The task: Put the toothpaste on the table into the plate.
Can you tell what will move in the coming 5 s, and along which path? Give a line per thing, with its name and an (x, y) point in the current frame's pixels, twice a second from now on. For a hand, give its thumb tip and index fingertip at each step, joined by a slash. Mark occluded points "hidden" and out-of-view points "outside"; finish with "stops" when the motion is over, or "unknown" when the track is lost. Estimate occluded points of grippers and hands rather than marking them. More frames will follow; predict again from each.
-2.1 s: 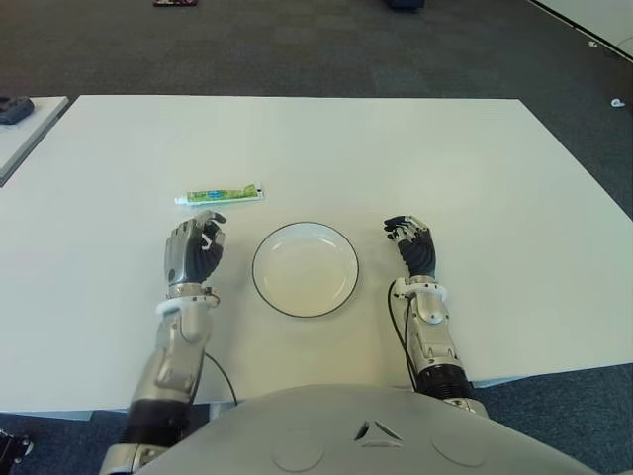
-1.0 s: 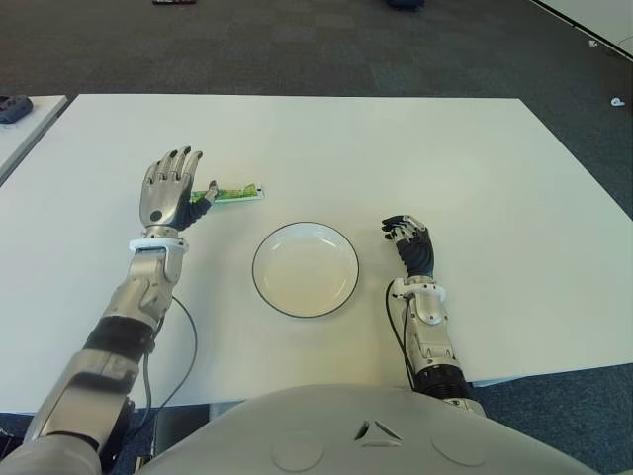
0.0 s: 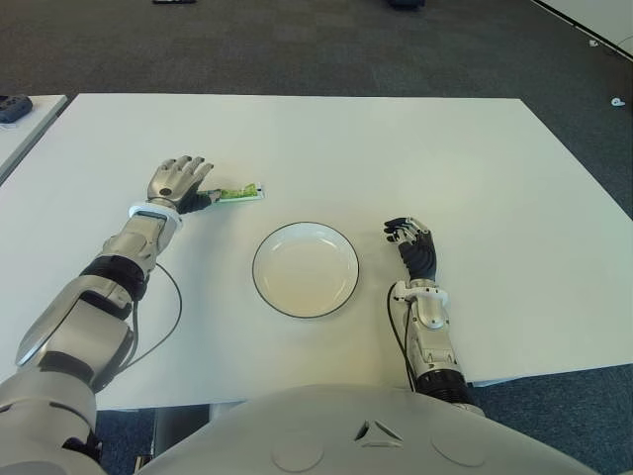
green toothpaste tube: (220, 196) (220, 196) (222, 200) (225, 204) (225, 208) (225, 206) (224, 204) (224, 201) stops
left robot hand: (219, 192)/(212, 165) (219, 204)/(216, 177) (218, 212)/(219, 185) (217, 218)/(223, 193) (216, 219)/(225, 196) (217, 217)/(226, 194) (218, 212)/(226, 193) (220, 207)/(226, 192) stops

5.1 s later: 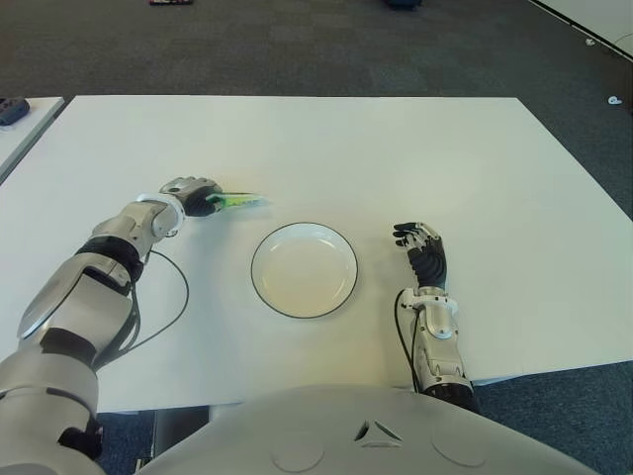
green toothpaste tube: (221, 200) (221, 199) (225, 181) (226, 161) (258, 172) (293, 190) (319, 233) (328, 262) (328, 270) (326, 267) (323, 268)
left robot hand: (220, 204)/(222, 191) (223, 203)/(221, 190) (224, 189)/(225, 173) (226, 170)/(226, 152) (252, 182)/(256, 162) (283, 200)/(291, 178) (309, 240)/(320, 220) (318, 267)/(331, 249) (321, 274)/(333, 256) (318, 271)/(332, 252) (315, 273)/(333, 248)

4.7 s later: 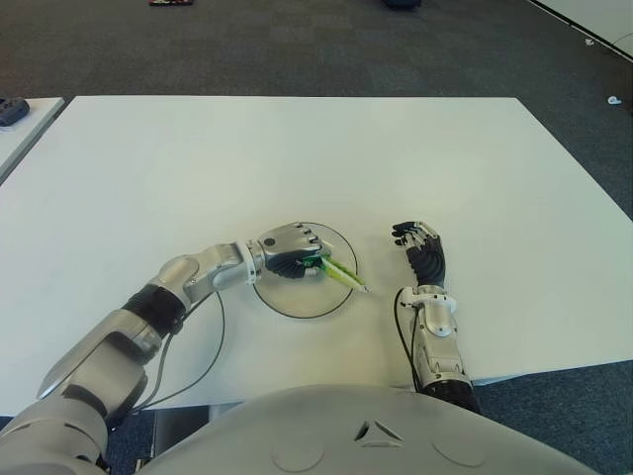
left robot hand: (318, 271)/(331, 251) (313, 274)/(334, 246) (313, 277)/(338, 235) (307, 273)/(337, 227) (310, 228)/(316, 178) (282, 207)/(286, 170) (247, 193)/(254, 175) (234, 198)/(241, 184) (229, 204)/(237, 191) (227, 209)/(235, 195) (225, 213)/(232, 199)

